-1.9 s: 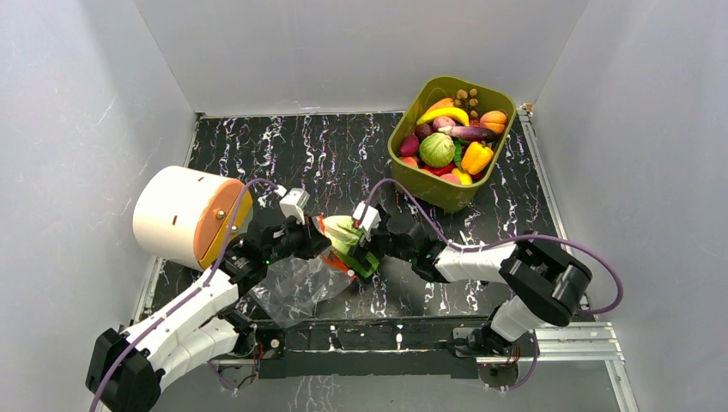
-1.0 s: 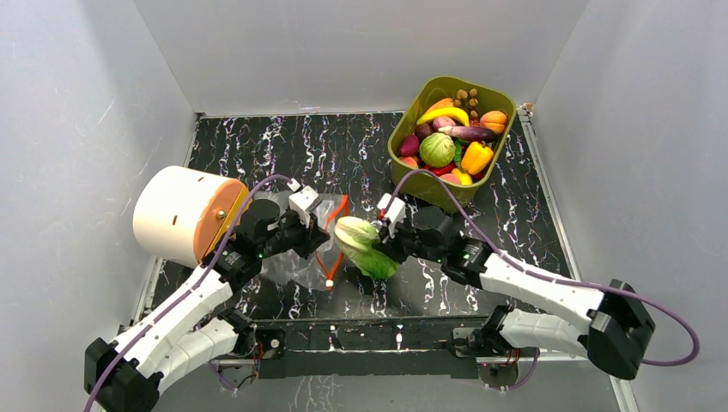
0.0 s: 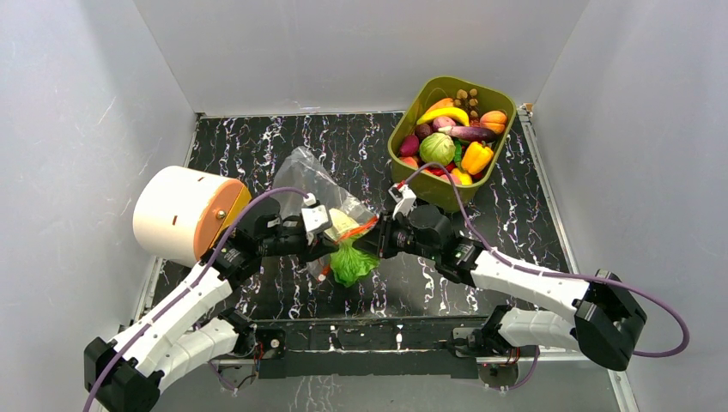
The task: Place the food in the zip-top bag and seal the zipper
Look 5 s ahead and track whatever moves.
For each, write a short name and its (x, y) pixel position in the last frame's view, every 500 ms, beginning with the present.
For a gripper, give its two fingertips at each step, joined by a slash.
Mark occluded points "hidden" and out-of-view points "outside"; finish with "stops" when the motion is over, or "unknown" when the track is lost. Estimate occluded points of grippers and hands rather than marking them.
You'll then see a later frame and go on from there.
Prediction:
clear zip-top bag with orange zipper: (321, 211) (318, 206) (316, 201) (314, 197) (314, 208) (314, 218) (313, 222) (311, 224) (315, 228) (323, 233) (341, 233)
green leafy lettuce: (350, 247) (349, 236) (347, 224) (346, 213) (353, 217) (361, 221) (359, 219) (353, 216) (352, 216) (356, 221) (359, 228)
robot's left gripper: (339, 248)/(339, 248) (342, 247)/(342, 247) (346, 254)/(346, 254) (352, 234)/(352, 234) (351, 217)/(351, 217) (349, 208)/(349, 208) (347, 204)/(347, 204) (350, 200)/(350, 200) (351, 203)/(351, 203) (346, 210)/(346, 210) (346, 215)/(346, 215)
robot's right gripper: (355, 244)/(355, 244) (351, 243)/(351, 242) (356, 222)/(356, 222) (357, 211)/(358, 211) (356, 215)/(369, 216) (378, 205)/(398, 206) (403, 195)/(417, 197) (379, 225)/(386, 228) (354, 221)/(357, 224) (361, 217)/(361, 217) (370, 218)/(370, 218)

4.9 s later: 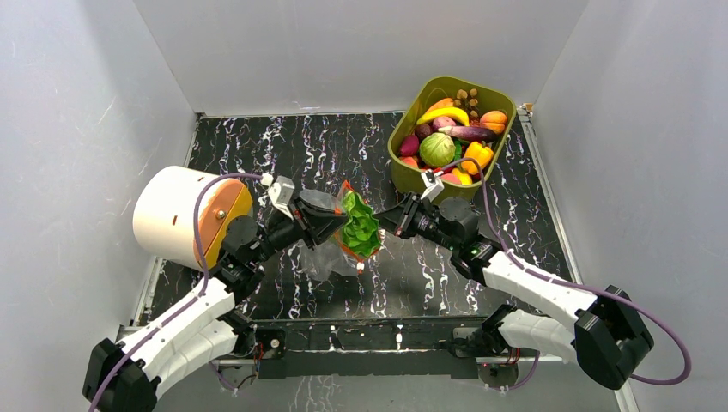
clear zip-top bag with orange zipper: (336, 233) (354, 233) (359, 227) (356, 216) (352, 216) (347, 236) (340, 253) (336, 263) stops
green leafy lettuce: (358, 225) (359, 233) (357, 229) (353, 219) (349, 219) (345, 239) (338, 256) (333, 263) (332, 266) stops
robot's left gripper: (346, 215)/(347, 216) (347, 223)/(347, 223) (343, 213)/(343, 213) (339, 199)/(339, 199) (333, 221)/(333, 221) (335, 222)/(335, 222) (333, 228)/(333, 228) (330, 239)/(330, 239) stops
robot's right gripper: (370, 219)/(370, 219) (377, 217)/(377, 217) (383, 209)/(383, 209) (378, 197)/(378, 197) (382, 206)/(383, 207) (387, 174)/(406, 172) (415, 150)/(444, 148) (436, 146)/(468, 145) (452, 143)/(483, 139) (458, 157)/(486, 155) (461, 150)/(476, 149)

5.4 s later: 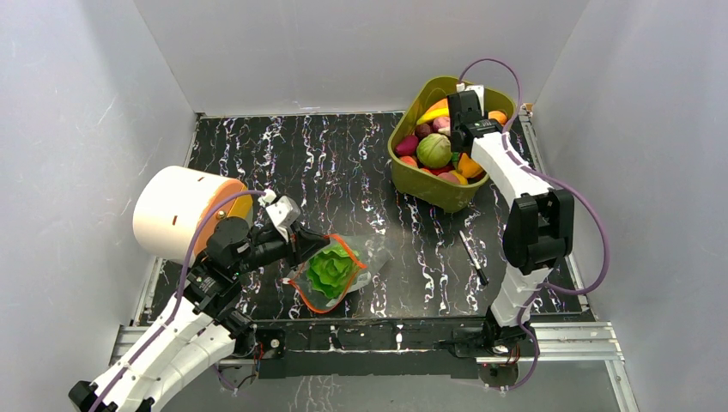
clear zip-top bag with orange zipper: (334, 270) (333, 270) (333, 271) (333, 272) (333, 272) (335, 266) (338, 249) (340, 232) (340, 231) (341, 233) (345, 236)
green leafy lettuce: (330, 271) (329, 271) (327, 272) (326, 274) (326, 274) (327, 269) (333, 255) (339, 241) (339, 238) (341, 242) (347, 245)
yellow-orange bell pepper: (471, 164) (471, 164) (472, 163) (473, 163) (472, 160) (474, 147) (450, 150) (416, 162) (385, 189) (364, 210) (360, 223)
robot's left gripper: (330, 239)/(330, 239) (328, 239)/(328, 239) (325, 242)/(325, 242) (326, 242)/(326, 242) (326, 242)/(326, 242) (327, 231)/(327, 231) (325, 206)/(325, 206) (330, 199)/(330, 199) (333, 200)/(333, 200) (337, 203)/(337, 203) (342, 207)/(342, 207)
robot's right gripper: (465, 146)/(476, 145) (469, 142)/(482, 142) (475, 139)/(483, 140) (478, 143)/(483, 144) (478, 142)/(478, 142) (484, 122)/(484, 122) (473, 119)/(473, 119) (412, 144)/(412, 144) (374, 172)/(375, 172) (348, 193)/(348, 192) (355, 213)/(356, 213)

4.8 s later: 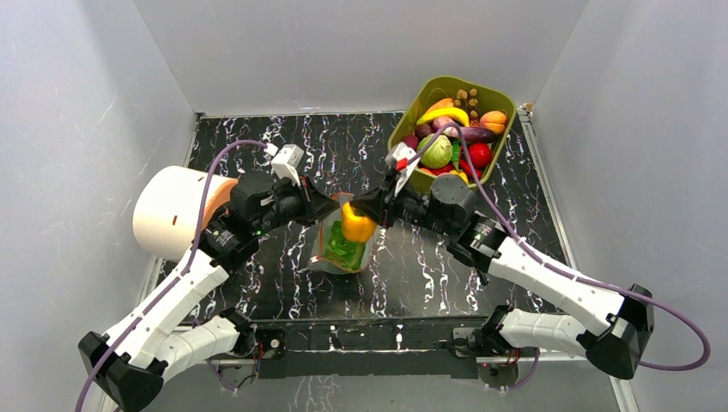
clear zip-top bag with orange zipper: (342, 236) (350, 238) (352, 242) (357, 242) (355, 241) (352, 242) (348, 242) (348, 242) (347, 241) (333, 248) (332, 250)
green leafy lettuce: (344, 245) (352, 246) (357, 250) (359, 249) (358, 246) (355, 249) (350, 253) (348, 248) (346, 243) (337, 255) (336, 256)
yellow-orange bell pepper: (358, 222) (364, 224) (363, 224) (367, 218) (369, 220) (361, 221) (355, 222) (349, 222) (342, 222) (339, 226) (337, 227)
robot's left gripper: (338, 203)/(338, 203) (344, 210)/(344, 210) (347, 216)/(347, 216) (348, 218)/(348, 218) (349, 220)/(349, 220) (344, 217)/(344, 217) (338, 215)/(338, 215) (334, 210)/(334, 210) (332, 213)/(332, 213) (330, 220)/(330, 220) (329, 221)/(329, 221)
robot's right gripper: (350, 201)/(351, 201) (354, 214)/(354, 213) (353, 219)/(353, 219) (356, 212)/(357, 212) (357, 223)/(359, 217) (350, 215)/(364, 194) (367, 218)/(380, 211) (364, 201)/(365, 201) (357, 198)/(368, 193) (398, 148)/(422, 144) (426, 138)/(458, 139)

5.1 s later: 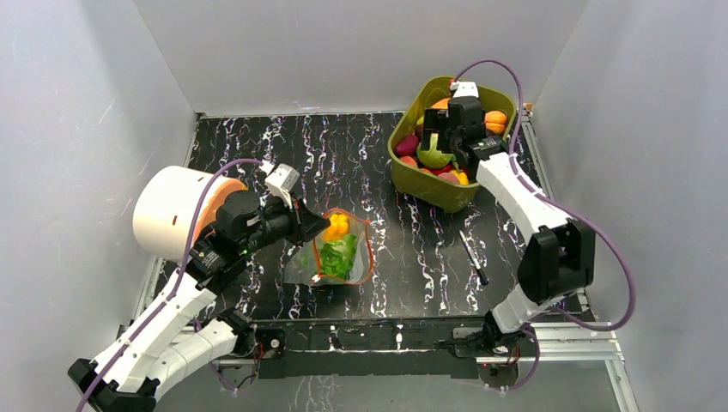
clear zip-top bag with orange zipper: (332, 250) (331, 251) (331, 252) (331, 253) (332, 253) (332, 253) (332, 253) (332, 252) (332, 249) (333, 241) (337, 232)
green leafy lettuce: (337, 256) (336, 257) (336, 257) (337, 258) (338, 258) (339, 258) (339, 258) (339, 258) (339, 255) (339, 247) (343, 238)
yellow-orange bell pepper: (337, 228) (337, 229) (337, 229) (338, 230) (339, 230) (339, 230) (339, 230) (338, 230) (337, 229) (337, 223) (343, 214)
robot's left gripper: (329, 221)/(329, 221) (329, 222)/(329, 222) (328, 223)/(328, 223) (329, 223)/(329, 223) (331, 222)/(331, 222) (331, 222)/(331, 222) (331, 222)/(331, 222) (329, 221)/(329, 221) (329, 216)/(329, 216) (328, 201)/(328, 201) (336, 197)/(336, 197)
robot's right gripper: (425, 138)/(457, 139) (424, 133)/(453, 134) (446, 130)/(466, 123) (457, 136)/(472, 124) (455, 135)/(468, 119) (457, 137)/(467, 123) (460, 136)/(468, 123) (459, 134)/(465, 126) (454, 122)/(461, 115) (430, 110)/(440, 104) (399, 159)/(407, 147)

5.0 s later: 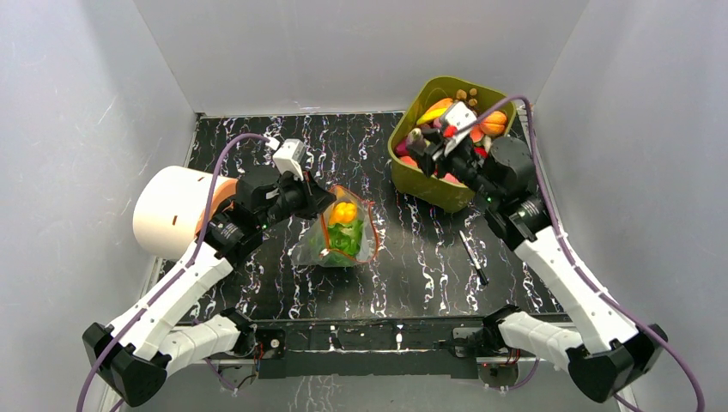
clear zip-top bag with orange zipper: (337, 231) (338, 237) (339, 245) (342, 251) (346, 251) (346, 250) (346, 250) (346, 254) stops
green leafy lettuce: (344, 238) (345, 247) (344, 254) (347, 258) (352, 257) (353, 253) (348, 261) (347, 263) stops
yellow-orange bell pepper: (344, 214) (349, 219) (352, 227) (352, 232) (350, 232) (349, 230) (351, 233) stops
purple eggplant: (414, 141) (381, 217) (364, 230) (355, 237) (356, 237) (359, 236) (365, 249) (365, 252) (362, 256) stops
robot's left gripper: (335, 196)/(335, 196) (338, 202)/(338, 202) (342, 208)/(342, 208) (345, 219)/(345, 219) (346, 222)/(346, 222) (346, 220)/(346, 220) (341, 217)/(341, 217) (340, 219)/(340, 219) (337, 224)/(337, 224) stops
robot's right gripper: (407, 144)/(416, 135) (385, 212)/(386, 197) (364, 249)/(361, 234) (352, 247)/(349, 234) (352, 247)/(348, 235) (357, 252)/(349, 224) (353, 236)/(354, 204) (356, 163)/(376, 150) (414, 150)/(429, 148) (448, 129)/(463, 128) (440, 117)/(456, 116)

